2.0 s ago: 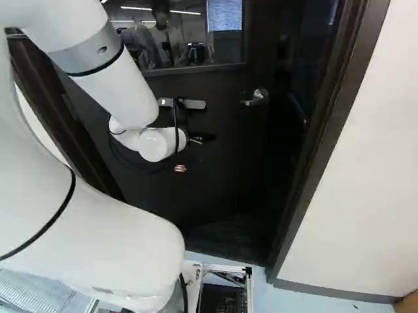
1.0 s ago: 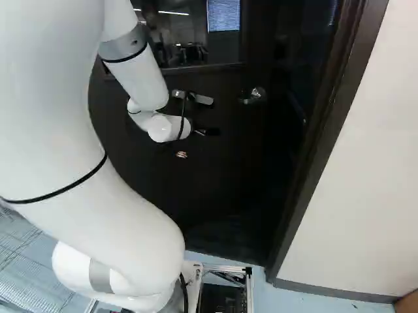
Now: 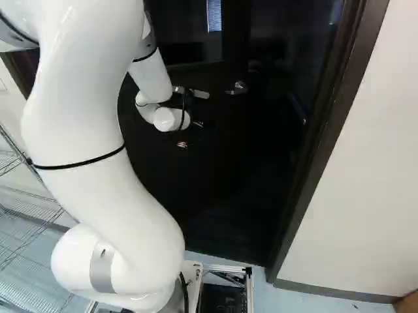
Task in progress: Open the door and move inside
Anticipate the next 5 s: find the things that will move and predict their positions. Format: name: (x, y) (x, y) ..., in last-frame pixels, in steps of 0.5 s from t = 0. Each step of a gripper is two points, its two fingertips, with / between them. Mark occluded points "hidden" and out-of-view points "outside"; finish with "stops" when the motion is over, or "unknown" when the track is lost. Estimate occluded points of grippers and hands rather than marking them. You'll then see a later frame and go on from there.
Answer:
dark door with window and lever handle: (167, 104) (162, 103) (156, 102) (151, 101) (146, 100) (139, 100) (132, 99) (125, 98) (123, 98) (121, 98) (120, 98)
black robot gripper: (214, 123)/(214, 126) (210, 119)/(210, 123) (206, 116)/(206, 119) (201, 113)/(201, 117) (195, 112)/(195, 115) (188, 109)/(188, 112) (182, 108)/(182, 111) (177, 108)/(177, 110) (176, 107)/(176, 110) (174, 107)/(174, 109) (169, 105)/(169, 108)

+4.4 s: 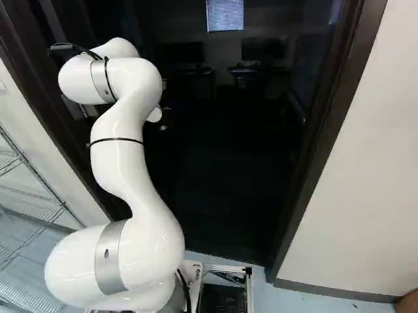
black robot gripper: (175, 107)/(175, 110) (170, 106)/(170, 108) (165, 104)/(165, 107) (160, 103)/(160, 106) (157, 102)/(157, 105) (159, 102)/(159, 104) (163, 101)/(163, 104) (167, 102)/(167, 105) (172, 103)/(172, 106) (179, 106)/(179, 109) (186, 109)/(186, 113)

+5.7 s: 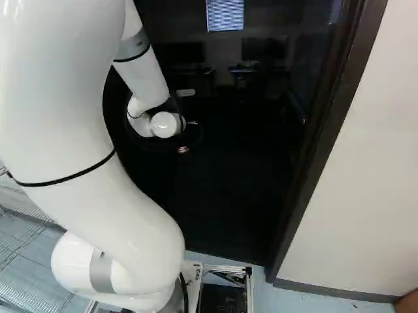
dark door with window and lever handle: (115, 98) (115, 98) (115, 98) (115, 99) (112, 103) (109, 107) (104, 113) (97, 123) (88, 136) (81, 148) (74, 160)
black robot gripper: (197, 117)/(197, 120) (205, 123)/(205, 127) stops

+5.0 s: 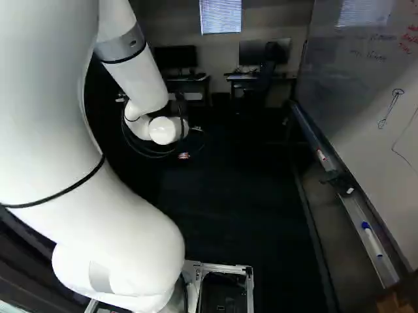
dark door with window and lever handle: (74, 160) (68, 173) (62, 186) (56, 198) (48, 216) (41, 233) (32, 252) (23, 271) (11, 295) hidden hidden

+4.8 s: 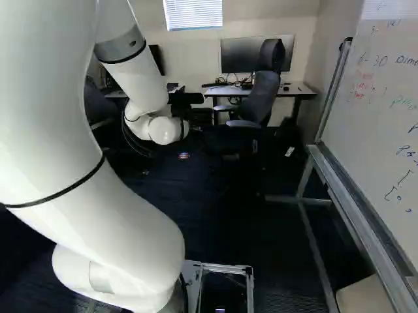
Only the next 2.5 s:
black robot gripper: (206, 124)/(206, 127) (206, 126)/(206, 129) (208, 132)/(208, 136) (210, 141)/(210, 145) (211, 148)/(211, 153) (212, 151)/(212, 155)

